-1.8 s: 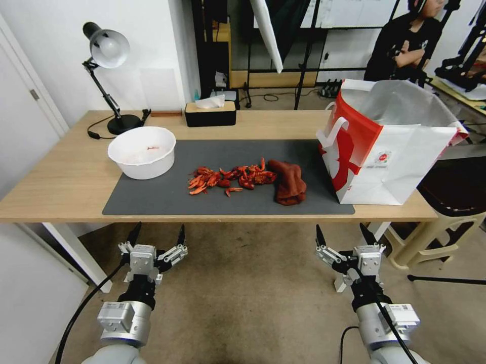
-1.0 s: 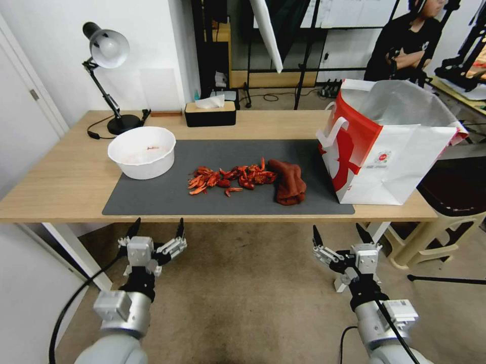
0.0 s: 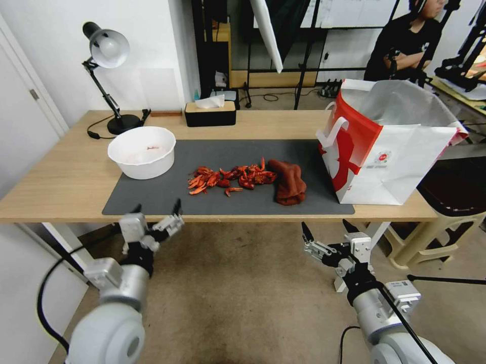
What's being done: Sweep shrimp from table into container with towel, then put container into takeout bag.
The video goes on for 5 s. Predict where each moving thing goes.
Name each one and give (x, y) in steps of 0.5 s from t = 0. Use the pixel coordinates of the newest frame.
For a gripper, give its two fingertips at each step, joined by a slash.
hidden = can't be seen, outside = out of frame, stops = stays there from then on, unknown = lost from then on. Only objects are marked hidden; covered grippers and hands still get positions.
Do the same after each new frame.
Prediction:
white plastic container: (142, 152) (142, 152) (142, 152) (142, 152) (142, 152) (142, 152) (142, 152) (142, 152) (142, 151) (145, 153) (161, 189)
robot's left gripper: (140, 206)/(177, 200) (127, 167)/(162, 166) (125, 133)/(155, 150) (138, 143)/(150, 172) (144, 142)/(148, 171) (145, 149)/(142, 178) (147, 152)/(139, 179) (146, 163)/(141, 176) (143, 174)/(143, 174) (140, 176)/(139, 177) (148, 221)/(148, 221)
robot's right gripper: (344, 221)/(304, 223) (343, 221)/(304, 223) (338, 220)/(300, 223) (334, 220)/(296, 224) (336, 222)/(297, 226) stops

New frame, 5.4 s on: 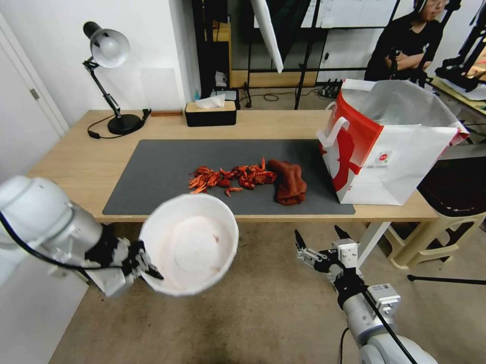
white plastic container: (189, 244) (199, 253) (208, 263) (216, 268) (218, 258) (221, 248) (221, 244) (220, 244) (219, 244) stops
reddish-brown towel: (289, 182) (289, 182) (289, 182) (289, 182) (289, 182) (289, 182) (289, 182) (289, 182) (289, 182) (291, 172) (290, 152)
robot's left gripper: (160, 279)/(160, 280) (164, 301)/(164, 301) (164, 307)/(163, 307) (182, 300)/(182, 300) (204, 273)/(204, 273) (202, 268)/(202, 268) (199, 268)/(199, 268) stops
robot's right gripper: (336, 227)/(297, 231) (342, 225)/(303, 229) (343, 225)/(303, 229) (348, 223)/(308, 227) (347, 222)/(307, 225) (329, 187)/(296, 192) (315, 169)/(285, 173) (304, 173)/(275, 175) (298, 176)/(281, 177) (293, 177)/(291, 177) (297, 138)/(295, 139)

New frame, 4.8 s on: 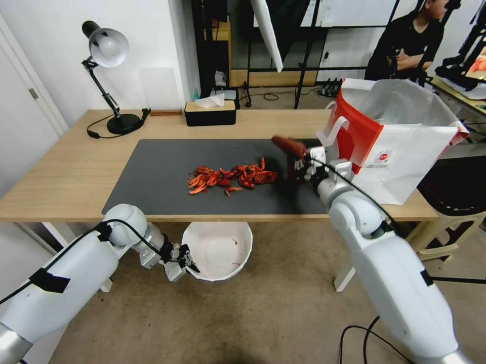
reddish-brown towel: (293, 156) (286, 146) (274, 158) (261, 170) (251, 179) (244, 188) (238, 197) (238, 204) (240, 212) (240, 218) (242, 193)
pile of red shrimp: (231, 178) (231, 178) (229, 180) (226, 182) (222, 186) (217, 192) (212, 201) (208, 211) (207, 214) (207, 217) (205, 218)
robot's right gripper: (296, 156)/(294, 156) (290, 144)/(289, 145) (281, 157)/(280, 158) (265, 171)/(264, 171) (256, 183)/(255, 183) (249, 194)/(248, 194) (244, 206)/(243, 207) (246, 210)/(245, 211) (247, 218)/(246, 219) (247, 223)/(246, 224) (246, 180)/(245, 181)

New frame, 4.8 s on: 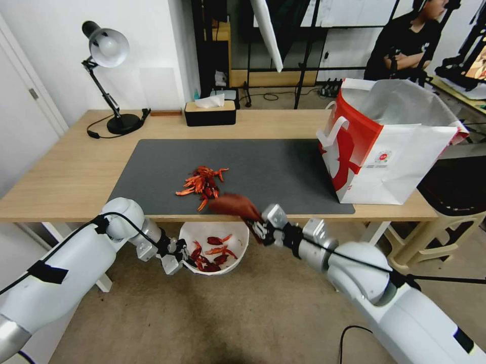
white plastic container: (213, 241) (207, 244) (201, 244) (197, 242) (197, 241) (197, 240) (197, 239) (197, 238) (196, 238) (192, 239) (188, 239)
reddish-brown towel: (241, 213) (244, 163) (235, 150) (224, 163) (219, 176) (216, 188) (216, 196) (217, 206) (217, 204) (220, 181) (223, 158)
pile of red shrimp: (207, 218) (204, 219) (201, 219) (199, 218) (199, 220) (198, 222) (197, 226) (197, 231) (196, 235) (194, 235) (191, 236)
robot's left gripper: (194, 266)/(194, 266) (187, 271)/(187, 271) (181, 270)/(181, 270) (179, 268)/(178, 268) (178, 264)/(178, 265) (178, 264)/(178, 264) (178, 263)/(178, 263) (179, 262)/(178, 262) (179, 263)/(179, 263) (178, 265)/(178, 265) (172, 266)/(172, 266)
robot's right gripper: (245, 208)/(244, 209) (251, 141)/(250, 142) (240, 145)/(240, 146) (229, 166)/(228, 167) (227, 182)/(226, 183) (224, 192)/(223, 193) (225, 199)/(224, 200) (225, 209)/(224, 210) (224, 219)/(223, 220) (221, 190)/(220, 191) (230, 149)/(229, 149)

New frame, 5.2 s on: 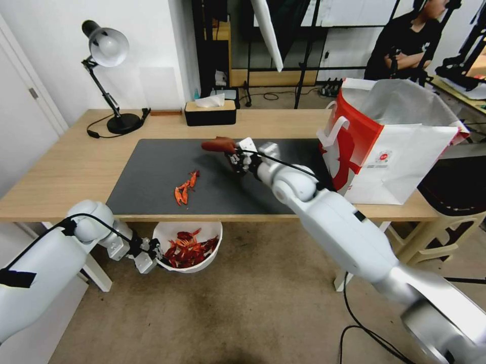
white plastic container: (187, 240) (182, 239) (180, 237) (180, 236) (178, 234) (178, 234) (179, 234) (182, 240) (187, 244) (188, 247) (188, 252)
reddish-brown towel: (224, 149) (208, 160) (195, 174) (188, 190) (185, 202) (184, 211) (187, 204) (248, 164) (300, 172) (313, 189) (317, 193)
pile of red shrimp: (191, 236) (186, 236) (183, 237) (183, 238) (181, 240) (180, 243) (181, 244) (185, 251) (190, 255) (191, 259) (191, 264)
robot's left gripper: (170, 265)/(169, 265) (164, 265)/(164, 265) (163, 264)/(163, 264) (163, 261)/(163, 261) (163, 260)/(163, 260) (163, 258)/(163, 258) (164, 259)/(163, 259) (165, 266)/(165, 266) (169, 271)/(169, 271) (170, 274)/(170, 274) (168, 278)/(167, 278)
robot's right gripper: (229, 150)/(228, 151) (214, 157)/(213, 157) (202, 178)/(201, 179) (195, 195)/(195, 196) (195, 207)/(195, 208) (194, 216)/(193, 217) (192, 212)/(191, 213) (245, 153)/(244, 153) (310, 171)/(309, 171) (323, 181)/(307, 179) (346, 188)/(314, 183)

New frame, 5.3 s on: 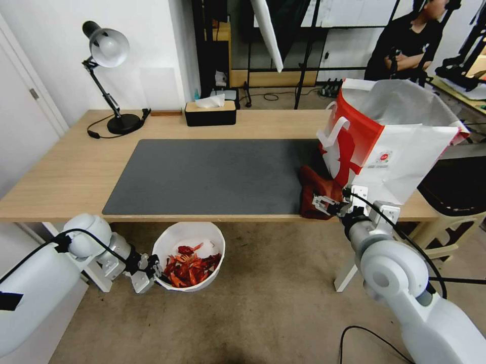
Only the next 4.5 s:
white plastic container: (188, 255) (194, 261) (199, 268) (205, 250) (212, 197) (229, 161) (256, 130) (293, 91) (339, 58) (388, 55)
pile of red shrimp: (191, 268) (196, 274) (201, 281) (207, 263) (215, 210) (228, 175) (253, 145) (289, 108) (333, 78) (374, 77)
robot's left gripper: (169, 282)/(169, 282) (169, 288)/(169, 288) (173, 300)/(172, 300) (180, 285)/(180, 285) (191, 239)/(191, 239) (222, 201)/(222, 202) (252, 159)/(252, 159) (283, 144)/(283, 144) (317, 103)/(317, 103) (372, 102)/(372, 102)
robot's right gripper: (349, 195)/(315, 189) (342, 186)/(307, 186) (338, 215)/(300, 222) (340, 228)/(304, 232) (333, 227)/(298, 231) (329, 230)/(294, 235) (327, 232)/(292, 237) (327, 234)/(292, 237) (331, 234)/(296, 238) (332, 232)/(298, 236)

